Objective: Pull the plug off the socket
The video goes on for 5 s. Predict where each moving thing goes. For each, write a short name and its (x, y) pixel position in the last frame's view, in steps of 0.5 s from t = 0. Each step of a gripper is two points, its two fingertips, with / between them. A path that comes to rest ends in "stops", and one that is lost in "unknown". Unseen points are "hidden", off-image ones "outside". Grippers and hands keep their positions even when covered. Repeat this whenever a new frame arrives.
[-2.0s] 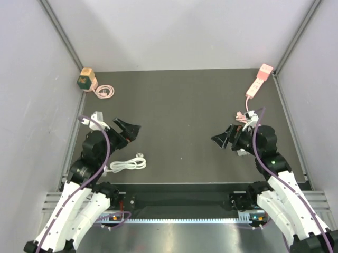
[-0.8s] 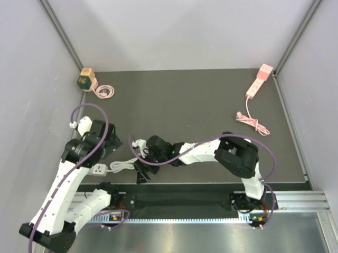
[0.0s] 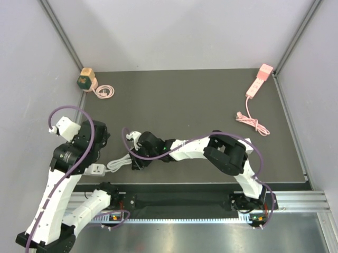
white power strip: (90, 169) (90, 169) (90, 169) (88, 170) (99, 164) (111, 157) (117, 155) stops
robot's left gripper: (88, 149)/(101, 133) (91, 151)/(104, 135) (93, 153)/(106, 137) (93, 156)/(105, 142) (95, 155)/(107, 141) (97, 155)/(108, 143) (91, 151)/(97, 142) (103, 156)/(103, 156) (105, 153)/(105, 153) stops
robot's right gripper: (133, 167)/(137, 163) (141, 159)/(141, 158) (133, 163)/(142, 152) (134, 159)/(136, 157) (146, 149)/(147, 149) (160, 146)/(161, 145) (167, 147)/(170, 144) (152, 136)/(163, 123) (125, 156)/(130, 139) (120, 160)/(121, 143) (114, 160)/(113, 145)

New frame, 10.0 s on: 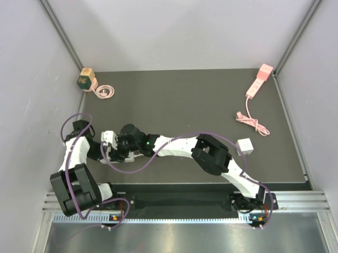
robot's left gripper: (105, 158)/(105, 158) (105, 158)/(105, 158) (104, 157)/(104, 157) (102, 156)/(102, 156) (100, 155)/(100, 155) (103, 157)/(103, 157) (100, 148)/(107, 137) (106, 149)/(120, 137) (109, 154)/(124, 146) (112, 158)/(125, 151) (111, 152)/(126, 147)
robot's right gripper: (110, 158)/(111, 148) (111, 158)/(112, 148) (110, 157)/(111, 147) (109, 157)/(110, 147) (104, 154)/(107, 145) (112, 158)/(113, 149) (113, 161)/(116, 144) (133, 134)/(140, 123) (135, 150)/(140, 141) (133, 156)/(137, 147) (132, 156)/(136, 148)

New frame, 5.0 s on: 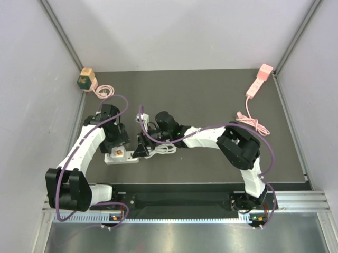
white power strip: (121, 158) (122, 158) (122, 159) (123, 158) (124, 156) (124, 155) (124, 155) (124, 155) (125, 155) (124, 154) (121, 151)
robot's right gripper: (132, 156)/(136, 148) (133, 157)/(137, 149) (132, 156)/(133, 156) (128, 152)/(128, 152) (131, 156)/(131, 156) (132, 154)/(132, 154) (131, 153)/(131, 153) (132, 153)/(132, 153) (132, 153)/(132, 153) (133, 153)/(133, 153) (139, 151)/(139, 151)

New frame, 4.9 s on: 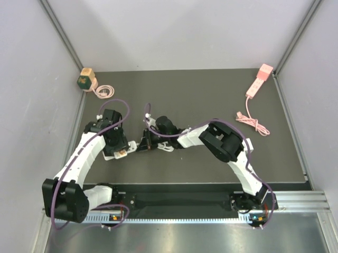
white power strip: (120, 151) (125, 152) (128, 152) (131, 153) (131, 154) (127, 152) (127, 149) (138, 153) stops
white cube plug with orange picture: (120, 152) (124, 152) (126, 152) (127, 152) (126, 152) (124, 151) (123, 148) (135, 151) (140, 153) (140, 153) (137, 151)
robot's left gripper: (115, 155)/(126, 150) (117, 155)/(128, 151) (119, 154)/(130, 151) (121, 154)/(132, 150) (121, 154)/(132, 151) (118, 152)/(129, 149) (124, 140)/(124, 140) (124, 146)/(140, 143) (133, 152)/(149, 154) (134, 153)/(146, 155) (131, 153)/(143, 153)
robot's right gripper: (137, 151)/(137, 151) (144, 154)/(144, 154) (138, 141)/(142, 137) (138, 150)/(142, 148) (137, 151)/(138, 151) (134, 150)/(136, 150) (134, 150)/(136, 149) (146, 154)/(147, 154) stops

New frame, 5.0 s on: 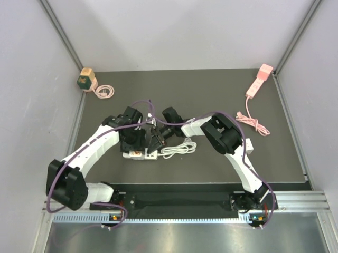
white power strip: (140, 154) (139, 152) (138, 152) (138, 152) (138, 152) (138, 152) (137, 153) (128, 159) (116, 171) (111, 179) (111, 180)
white cube plug with orange picture: (137, 152) (138, 144) (133, 135) (149, 128) (180, 120) (187, 122) stops
robot's left gripper: (132, 153)/(143, 153) (132, 144)/(145, 145) (126, 133)/(139, 133) (141, 131)/(153, 130) (174, 121)/(185, 122) (183, 118)/(194, 119) (177, 115)/(194, 116) (141, 112)/(159, 110) (120, 123)/(139, 120) (120, 128)/(138, 126) (117, 125)/(135, 122)
robot's right gripper: (149, 154)/(149, 154) (147, 155)/(148, 155) (144, 153)/(146, 153) (166, 118)/(174, 118) (197, 130)/(208, 131) (202, 140)/(214, 141) (199, 145)/(210, 145) (181, 144)/(187, 143) (151, 147)/(156, 145) (139, 145)/(150, 141) (140, 157)/(149, 150)

